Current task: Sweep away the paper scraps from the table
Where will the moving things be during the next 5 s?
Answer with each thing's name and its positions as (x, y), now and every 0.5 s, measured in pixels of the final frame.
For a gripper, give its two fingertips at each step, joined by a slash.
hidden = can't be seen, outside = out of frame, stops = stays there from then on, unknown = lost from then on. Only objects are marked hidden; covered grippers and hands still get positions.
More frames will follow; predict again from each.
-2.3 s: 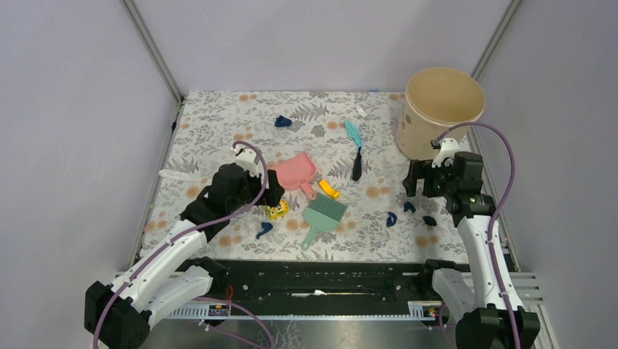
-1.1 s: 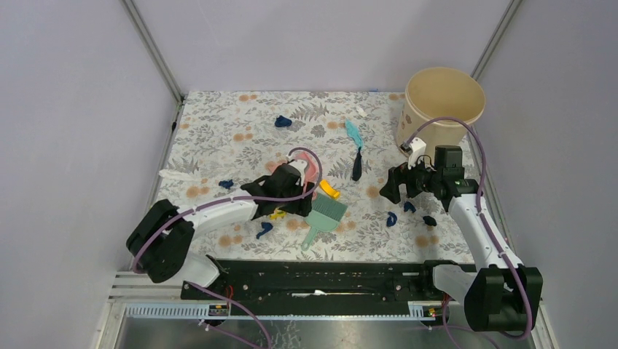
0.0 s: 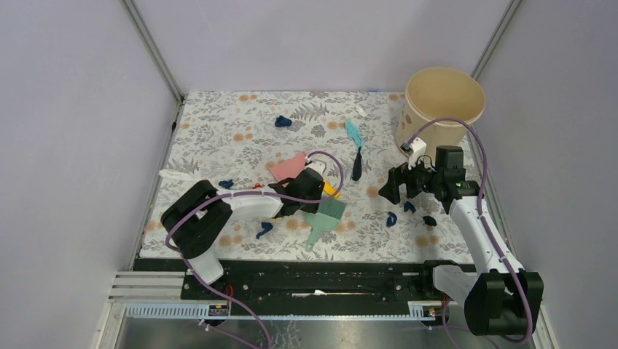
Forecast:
green hand brush: (323, 220) (330, 226) (333, 212) (326, 187) (320, 182) (319, 182) (320, 184) (315, 204) (310, 223) (313, 217) (321, 195)
robot's left gripper: (310, 201)/(318, 204) (320, 209)/(320, 209) (323, 196)/(323, 196) (310, 175)/(310, 175) (302, 173)/(302, 173) (302, 171)/(302, 171) (304, 176)/(304, 176) (302, 183)/(302, 183) (307, 209)/(307, 209) (308, 203)/(308, 204) (288, 189)/(300, 199)
robot's right gripper: (379, 192)/(397, 179) (378, 192)/(395, 180) (369, 197)/(385, 185) (342, 191)/(355, 173) (327, 207)/(338, 180) (340, 209)/(347, 183) (334, 219)/(338, 189) (336, 204)/(339, 177) (324, 221)/(320, 199) (314, 225)/(314, 225) (323, 193)/(323, 193)

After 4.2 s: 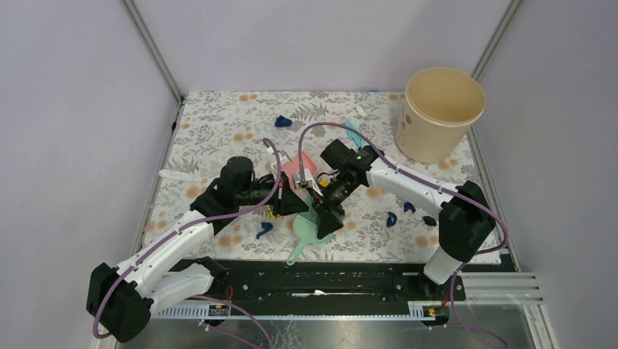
green hand brush: (309, 228) (317, 207) (325, 185) (327, 179) (324, 188) (322, 211) (323, 225) (320, 229) (320, 229) (311, 223) (269, 201)
robot's left gripper: (309, 207)/(309, 207) (297, 187)/(308, 199) (291, 193)/(300, 201) (294, 193)/(296, 195) (295, 193)/(295, 194) (294, 219)/(294, 219) (294, 221)/(294, 222) (294, 211)/(298, 216) (295, 210)/(297, 212) (292, 210)/(294, 211) (255, 189)/(257, 189)
robot's right gripper: (318, 237)/(313, 222) (317, 216)/(317, 216) (324, 187)/(324, 187) (326, 182)/(326, 182) (331, 189)/(332, 178) (331, 211)/(329, 189) (327, 218)/(326, 217) (324, 223)/(323, 222) (323, 220)/(322, 219) (321, 218)/(320, 213) (321, 190)/(330, 179)

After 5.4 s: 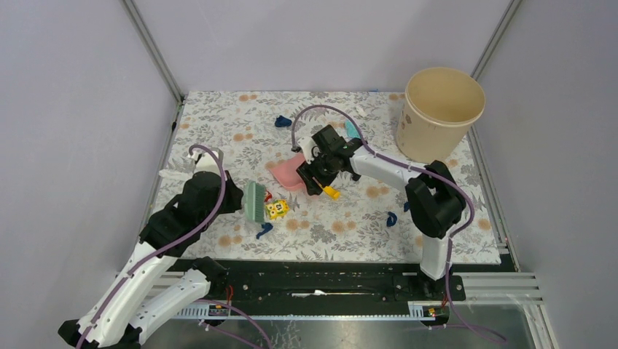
green hand brush: (250, 201) (248, 201) (248, 200) (255, 196) (281, 190) (340, 193) (409, 210) (427, 224) (368, 211) (328, 191) (334, 193)
pink dustpan: (295, 174) (293, 174) (288, 174) (307, 163) (373, 158) (423, 163) (438, 139) (434, 141) (411, 166) (398, 217) (405, 239)
curved blue paper scrap: (391, 219) (391, 219) (391, 219) (391, 219) (391, 219) (391, 219) (391, 219) (391, 219) (377, 222) (371, 223) (371, 223)
small blue paper scrap: (409, 206) hidden hidden hidden (409, 206) (409, 206) hidden hidden (375, 201) stops
small black paper scrap: hidden hidden hidden hidden (430, 221) (430, 221) (430, 221) hidden (368, 209) stops
robot's left gripper: (239, 192)/(242, 191) (237, 192)/(240, 192) (237, 192)/(239, 192) (236, 188)/(238, 188) (256, 181)/(258, 181) (324, 179)/(326, 179) (407, 188)/(409, 187) (412, 207)/(414, 206) (348, 197)/(350, 197) (319, 174)/(321, 174) (333, 179)/(335, 180)
robot's right gripper: (309, 194)/(319, 182) (308, 198)/(317, 188) (310, 193)/(315, 188) (316, 176)/(321, 171) (393, 179)/(400, 174) (452, 201)/(462, 196) (463, 169)/(474, 166) (450, 183)/(460, 179) (433, 196)/(441, 191) (430, 237)/(435, 230) (441, 253)/(445, 246)

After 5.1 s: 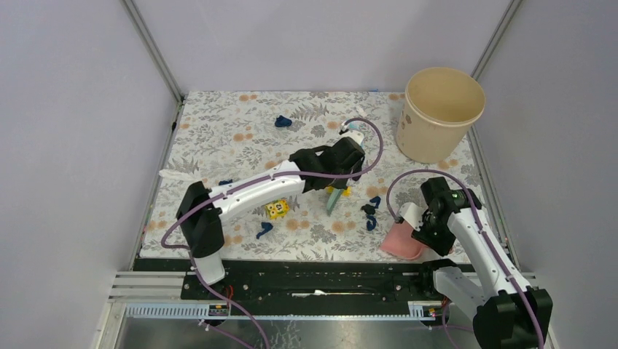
green hand brush: (336, 194) (358, 198) (359, 200) (328, 192) (329, 181) (360, 205) (371, 206) (364, 187) (379, 198) (378, 204) (359, 200)
pink dustpan: (407, 241) (403, 235) (403, 235) (403, 235) (403, 235) (403, 235) (405, 233) (410, 231) (408, 229) (403, 225) (396, 220)
yellow curved block: (338, 191) (354, 193) (356, 195) (354, 193) (319, 184) hidden hidden (322, 184) (322, 184) hidden hidden
curved blue paper scrap: (371, 223) (371, 223) (371, 223) (371, 223) (371, 223) (378, 232) (381, 235) (379, 232) (382, 230) (382, 239) (379, 256)
small blue paper scrap: (375, 201) (375, 201) (375, 202) (382, 202) (383, 202) (386, 202) (388, 202) (388, 202) (398, 214) (401, 218) (396, 214)
small black paper scrap: (368, 209) (368, 209) (368, 209) (368, 209) (368, 210) (387, 223) (392, 226) stops
robot's left gripper: (339, 177)/(341, 178) (362, 179)/(364, 180) (365, 182)/(367, 184) (330, 173)/(332, 174) (328, 165)/(330, 166) (354, 181)/(356, 182) (380, 199)/(382, 200) (369, 161)/(371, 162) (384, 175)/(386, 176) (389, 182)/(390, 183) (368, 156)/(370, 157)
robot's right gripper: (441, 254)/(444, 247) (435, 250)/(439, 243) (435, 250)/(439, 243) (433, 250)/(438, 244) (433, 251)/(437, 244) (433, 252)/(437, 245) (432, 250)/(436, 243) (441, 247)/(446, 240) (439, 244)/(444, 237) (428, 240)/(433, 234) (420, 238)/(425, 232)

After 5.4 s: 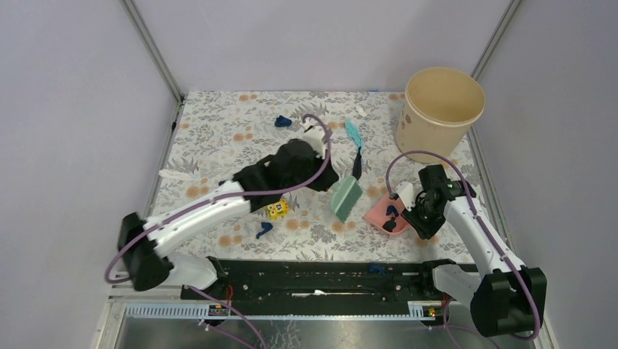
green hand brush: (344, 196) (355, 231) (365, 261) (351, 212) (342, 194) (342, 203) (341, 194) (337, 189) (351, 195) (377, 210) (360, 164)
pink dustpan: (391, 216) (392, 203) (392, 192) (393, 193) (396, 205) (389, 216) (387, 210) (391, 213) (397, 221) (398, 219) (391, 212)
curved blue paper scrap: (377, 270) (381, 271) (385, 273) (366, 220) (359, 199) (359, 210) (367, 206) (376, 211) (381, 219) (389, 224) (386, 219)
small blue paper scrap: (392, 210) (394, 197) (396, 186) (394, 187) (394, 199) (383, 212) (382, 204) (386, 204) (391, 209) (398, 219) (398, 216)
small black paper scrap: (389, 225) hidden hidden (391, 201) (393, 213) (384, 226) (382, 215) (387, 215) (393, 222) stops
robot's left gripper: (337, 176)/(339, 177) (350, 245)/(351, 247) (374, 239)/(375, 240) (354, 195)/(356, 197) (341, 173)/(343, 175) (339, 180)/(340, 181) (345, 181)/(347, 182) (329, 155)/(331, 156) (355, 173)/(356, 174) (382, 189)/(384, 190) (367, 140)/(369, 141)
robot's right gripper: (421, 237)/(426, 231) (419, 218)/(425, 213) (419, 216)/(426, 211) (418, 217)/(425, 212) (423, 224)/(428, 219) (418, 238)/(422, 232) (408, 229)/(413, 224) (420, 232)/(425, 226) (427, 239)/(432, 233) (421, 238)/(426, 232) (419, 235)/(424, 229)

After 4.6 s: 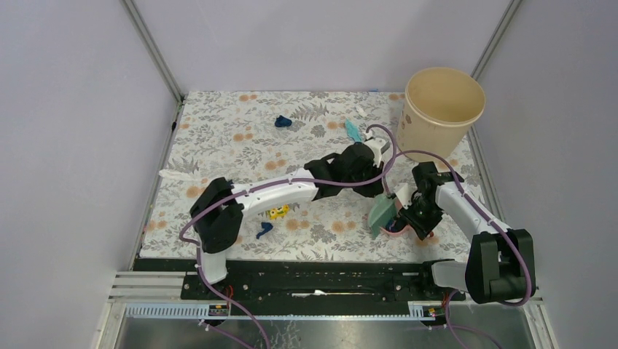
green hand brush: (380, 212) (357, 155) (355, 161) (366, 183) (363, 184) (340, 184) (335, 199) (351, 208) (353, 216) (356, 221) (357, 223)
pink dustpan: (398, 219) (390, 211) (389, 205) (389, 202) (388, 199) (384, 190) (385, 157) (397, 113) (434, 84) (461, 74) (486, 71)
curved blue paper scrap: (390, 225) (385, 218) (384, 211) (385, 209) (384, 207) (383, 200) (384, 172) (394, 132) (430, 106) hidden hidden
small blue paper scrap: (399, 221) (398, 215) (397, 209) (396, 205) (394, 202) (393, 194) (394, 165) (405, 126) (438, 103) hidden hidden
small black paper scrap: (398, 226) (395, 221) (393, 214) (391, 210) (390, 207) (389, 199) (390, 170) (401, 130) (434, 106) hidden hidden
long black paper scrap: hidden (357, 165) (363, 168) (378, 192) (385, 198) (384, 189) (385, 158) (396, 117) (428, 94) (454, 87) (450, 92)
robot's left gripper: (380, 188)/(382, 189) (361, 132)/(363, 133) (359, 141)/(361, 142) (375, 171)/(376, 172) (366, 157)/(367, 158) (332, 160)/(334, 161) (330, 181)/(332, 181) (346, 190)/(348, 191) (349, 194)/(350, 195) (351, 198)/(353, 199) (352, 200)/(354, 201)
robot's right gripper: (421, 238)/(425, 232) (418, 233)/(424, 227) (415, 226)/(420, 221) (411, 224)/(416, 220) (409, 221)/(415, 216) (407, 217)/(413, 213) (406, 185)/(412, 181) (411, 152)/(418, 148) (447, 125)/(456, 120) (497, 105)/(507, 98) (513, 90)/(518, 81)

